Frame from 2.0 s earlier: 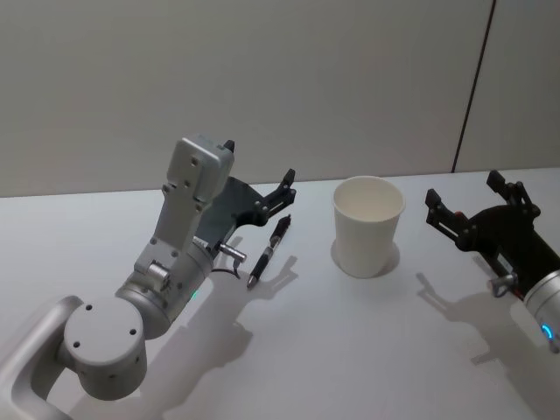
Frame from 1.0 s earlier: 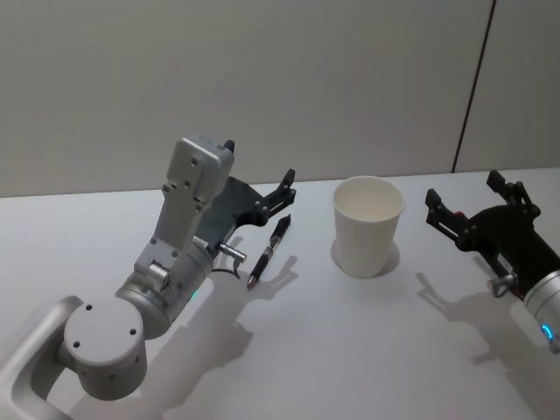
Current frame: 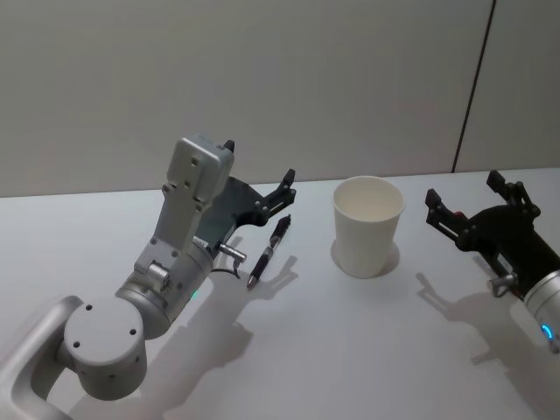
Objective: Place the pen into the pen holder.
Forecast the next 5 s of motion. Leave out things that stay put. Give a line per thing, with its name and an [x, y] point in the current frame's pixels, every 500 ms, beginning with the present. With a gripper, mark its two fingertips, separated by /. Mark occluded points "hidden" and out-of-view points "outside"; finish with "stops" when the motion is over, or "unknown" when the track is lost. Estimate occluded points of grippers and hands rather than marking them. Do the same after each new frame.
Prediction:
robot's right gripper: [430, 194]/[490, 175] [430, 194]/[490, 175] [430, 194]/[490, 175] [430, 194]/[490, 175] [424, 197]/[484, 181] [449, 199]/[511, 186] [465, 175]/[526, 160] [445, 188]/[500, 169] [444, 198]/[496, 181] [432, 211]/[481, 197] [425, 221]/[472, 208]

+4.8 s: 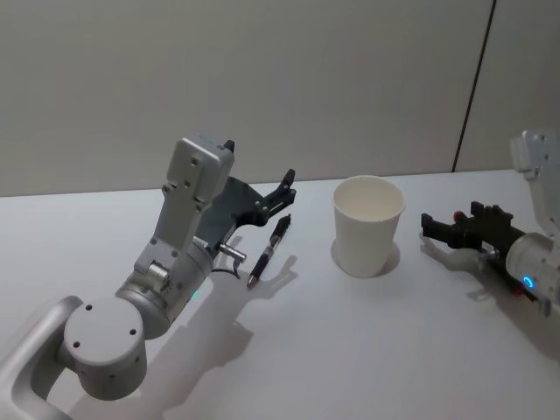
robot's right gripper: [425, 219]/[472, 206] [429, 221]/[476, 210] [438, 220]/[485, 210] [443, 222]/[491, 210] [444, 233]/[491, 222] [442, 237]/[488, 226] [442, 239]/[486, 228] [443, 239]/[483, 230] [444, 240]/[481, 231] [446, 239]/[479, 232] [448, 239]/[476, 232]

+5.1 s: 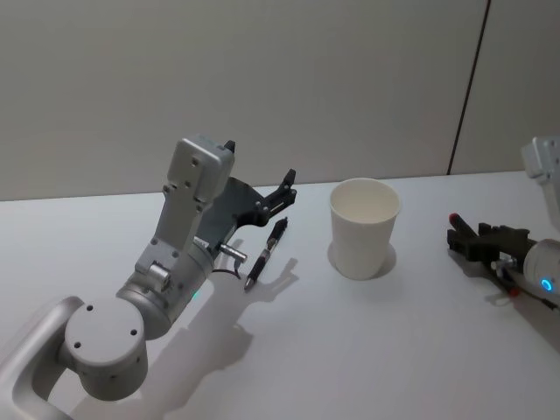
black marker with red ends: [485, 255] [485, 255] [485, 255] [485, 255] [482, 253] [475, 247] [468, 241] [461, 181] [450, 122] [436, 64] [409, 40]
robot's right gripper: [449, 239]/[476, 232] [452, 238]/[474, 233] [454, 238]/[472, 234] [457, 238]/[470, 234] [459, 237]/[468, 235] [459, 237]/[468, 235] [445, 217]/[455, 214] [440, 158]/[450, 156] [439, 80]/[449, 79] [426, 4]/[438, 2] outside

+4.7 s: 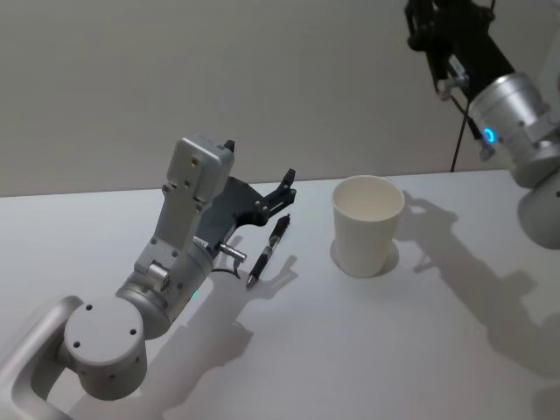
black marker with red ends: [431, 40] [395, 40] [366, 43] [370, 64] [374, 84] [365, 105] [359, 122] [359, 141] [359, 154] [358, 159] [359, 164]
robot's right gripper: outside outside outside [353, 15]/[366, 10] [356, 56]/[368, 51] [345, 77]/[357, 73] [339, 93]/[351, 88] [339, 113]/[350, 108] [339, 126]/[350, 121] [338, 131]/[349, 126] [339, 136]/[350, 131]

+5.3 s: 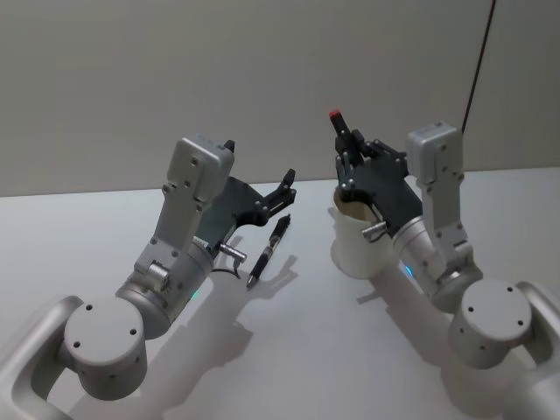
black marker with red ends: [361, 168] [361, 176] [362, 178] [363, 196] [368, 208] [376, 210] stops
robot's right gripper: [340, 140]/[351, 135] [341, 147]/[352, 142] [342, 150]/[353, 145] [329, 154]/[363, 138] [321, 157]/[376, 132] [371, 124]/[430, 103] [415, 158]/[471, 140] [433, 236]/[485, 214] [448, 280]/[498, 256] [452, 271]/[505, 246] [464, 212]/[523, 189]

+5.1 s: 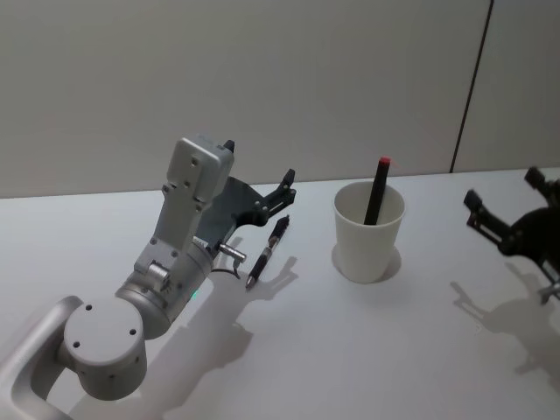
robot's left gripper: [232, 147]/[288, 176] [232, 147]/[288, 176] [232, 147]/[288, 176] [232, 148]/[288, 176] [227, 170]/[283, 196] [222, 204]/[276, 228] [237, 231]/[289, 253] [243, 240]/[293, 262] [238, 253]/[286, 275] [236, 257]/[283, 279] [240, 259]/[280, 278]
robot's right gripper: [470, 194]/[529, 171] [494, 132]/[558, 111] [478, 161]/[538, 138] [456, 216]/[511, 191] [448, 251]/[500, 226] [447, 262]/[498, 236] stops

